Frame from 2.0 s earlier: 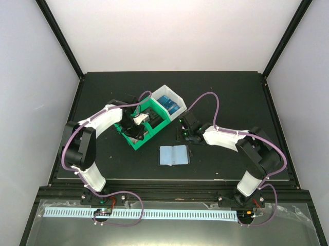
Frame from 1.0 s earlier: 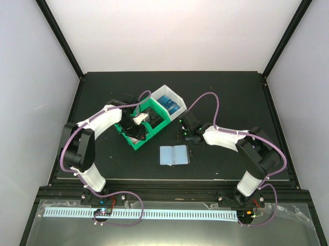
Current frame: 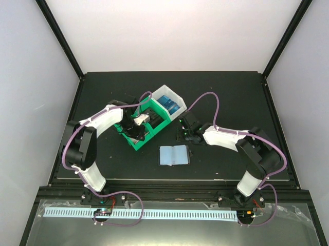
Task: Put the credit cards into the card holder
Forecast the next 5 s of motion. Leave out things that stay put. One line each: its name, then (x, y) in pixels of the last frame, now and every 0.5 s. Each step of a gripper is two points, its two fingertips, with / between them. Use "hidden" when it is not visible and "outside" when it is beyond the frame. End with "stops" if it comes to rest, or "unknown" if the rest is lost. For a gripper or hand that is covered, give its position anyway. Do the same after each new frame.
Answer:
red and white credit card: (136, 134) (136, 134) (136, 134) (136, 134) (140, 135) (136, 122) (136, 114) (137, 110) (140, 108) (145, 104) (141, 106)
red and white credit card: (136, 134) (136, 134) (136, 134) (136, 134) (140, 135) (136, 122) (136, 114) (137, 110) (139, 108) (143, 104) (140, 106)
left gripper: (144, 138)/(142, 141) (145, 138)/(142, 141) (145, 138)/(143, 141) (144, 140)/(142, 142) (143, 136)/(141, 138) (136, 124)/(135, 125) (136, 115)/(136, 117) (137, 111)/(137, 112) (136, 110)/(136, 112) (134, 111)/(134, 113) (134, 112)/(134, 114)
right gripper: (178, 131)/(178, 140) (178, 131)/(178, 140) (178, 131)/(178, 140) (178, 130)/(178, 140) (176, 128)/(176, 139) (153, 119)/(155, 125) (140, 111)/(141, 114) (138, 108)/(138, 111) (141, 106)/(141, 108) (145, 103)/(146, 104) (142, 105)/(142, 106)

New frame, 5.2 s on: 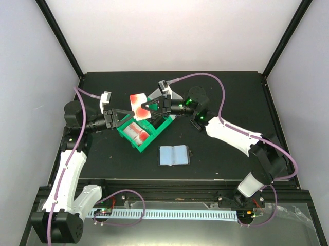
red and white credit card: (140, 107) (141, 109) (143, 114) (164, 109) (175, 116) (197, 139) (186, 149) (178, 152) (174, 154) (170, 155) (169, 155)
red and white credit card: (139, 107) (139, 109) (140, 112) (134, 110) (140, 114) (158, 144) (160, 155) (157, 155) stops
left gripper: (134, 113)/(134, 115) (135, 115)/(135, 117) (137, 117)/(137, 119) (131, 114)/(131, 116) (136, 119)/(136, 121) (154, 147)/(153, 149) (157, 158)/(157, 159) (155, 157)/(154, 159) stops
right gripper: (141, 105)/(141, 107) (142, 108)/(142, 109) (144, 112)/(144, 113) (164, 107)/(165, 108) (175, 114)/(176, 116) (196, 137)/(197, 139) (186, 148)/(186, 149) (178, 151)/(178, 152) (174, 152)/(175, 154) (170, 153)/(170, 154) (165, 151)/(166, 154)

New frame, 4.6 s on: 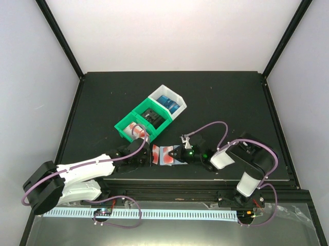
red and white credit card: (156, 154) (155, 155) (156, 155) (156, 156) (156, 156) (156, 156) (156, 153) (157, 134) (160, 129) (164, 133) (167, 136)
left gripper: (154, 157)/(154, 158) (154, 158)/(153, 159) (154, 158)/(154, 160) (155, 158)/(154, 160) (155, 158)/(154, 160) (155, 158)/(154, 160) (154, 156)/(154, 157) (154, 139)/(154, 141) (157, 134)/(157, 136) (160, 135)/(160, 136) (163, 136)/(163, 137)
right gripper: (169, 153)/(169, 154) (164, 151)/(165, 153) (163, 153)/(164, 158) (161, 153)/(162, 158) (162, 152)/(163, 158) (162, 150)/(164, 158) (161, 150)/(162, 156) (167, 137)/(168, 141) (169, 135)/(170, 138) (170, 139)/(170, 141) (172, 141)/(172, 143)

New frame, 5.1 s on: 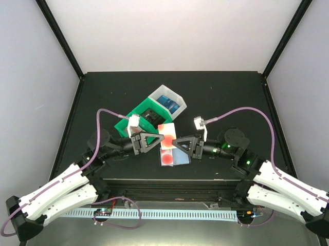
red and white credit card: (167, 156) (167, 156) (167, 156) (167, 156) (167, 156) (167, 157) (167, 158) (168, 160) (168, 161) (167, 162) (166, 163)
red and white credit card: (168, 136) (168, 137) (167, 151) (167, 152) (167, 153) (169, 155) (172, 156) (175, 157) stops
left gripper: (164, 136)/(164, 138) (164, 137)/(164, 138) (164, 149)/(164, 151) (165, 151)/(165, 152) (166, 151)/(166, 153) (169, 153)/(168, 154) (171, 154)/(171, 156) (174, 155)/(173, 157) (176, 156)/(176, 158) (177, 157)/(177, 159) (177, 159)/(176, 160)
right gripper: (172, 141)/(172, 143) (173, 144)/(173, 146) (183, 147)/(185, 152) (183, 150)/(185, 156) (183, 152)/(185, 161) (183, 153)/(186, 163) (183, 154)/(184, 163) (181, 155)/(182, 163) stops

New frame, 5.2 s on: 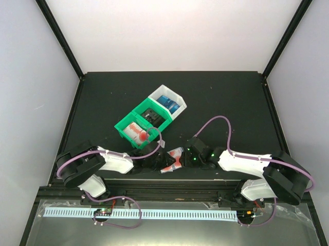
red and white credit card: (166, 163) (167, 163) (167, 163) (166, 163) (164, 162) (158, 161) (153, 160) (153, 159) hidden (159, 156) (162, 157)
red and white credit card: (176, 159) (177, 159) (177, 159) (176, 159) (173, 159) (166, 159) (161, 158) (160, 157) (161, 157) (166, 156) (170, 157)
card holder with light blue sleeves: (173, 160) (174, 160) (174, 160) (174, 160) (171, 160) (166, 160) (162, 160) (161, 159) (162, 159) (166, 158) (169, 158)
left gripper: (176, 159)/(175, 161) (176, 160)/(175, 162) (176, 161)/(175, 162) (175, 161)/(174, 162) (171, 161)/(171, 162) (162, 155)/(161, 158) (155, 153)/(153, 157) (155, 157)/(154, 162) (156, 157)/(155, 163) (153, 155)/(152, 162) (152, 156)/(151, 163)
right gripper: (180, 156)/(181, 163) (180, 156)/(181, 163) (180, 156)/(181, 163) (178, 158)/(179, 163) (174, 158)/(176, 163) (165, 160)/(167, 163) (158, 159)/(159, 162) (158, 157)/(160, 160) (163, 157)/(164, 161) (169, 155)/(169, 162) (173, 155)/(173, 163)

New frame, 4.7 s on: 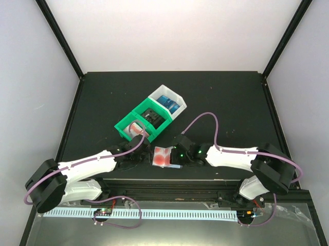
left gripper: (152, 155)/(151, 162) (153, 156)/(151, 163) (154, 156)/(153, 164) (157, 156)/(155, 163) (157, 155)/(155, 163) (156, 153)/(154, 162) (157, 145)/(155, 155) (159, 133)/(157, 145) (162, 123)/(158, 134) (164, 120)/(158, 127) (163, 119)/(157, 123)
right gripper: (171, 154)/(171, 162) (174, 156)/(174, 163) (168, 157)/(170, 162) (161, 156)/(163, 161) (164, 154)/(166, 159) (173, 150)/(173, 159) (181, 148)/(181, 157) (189, 146)/(188, 155) (196, 143)/(195, 152) (196, 141)/(195, 151) (194, 142)/(194, 151)

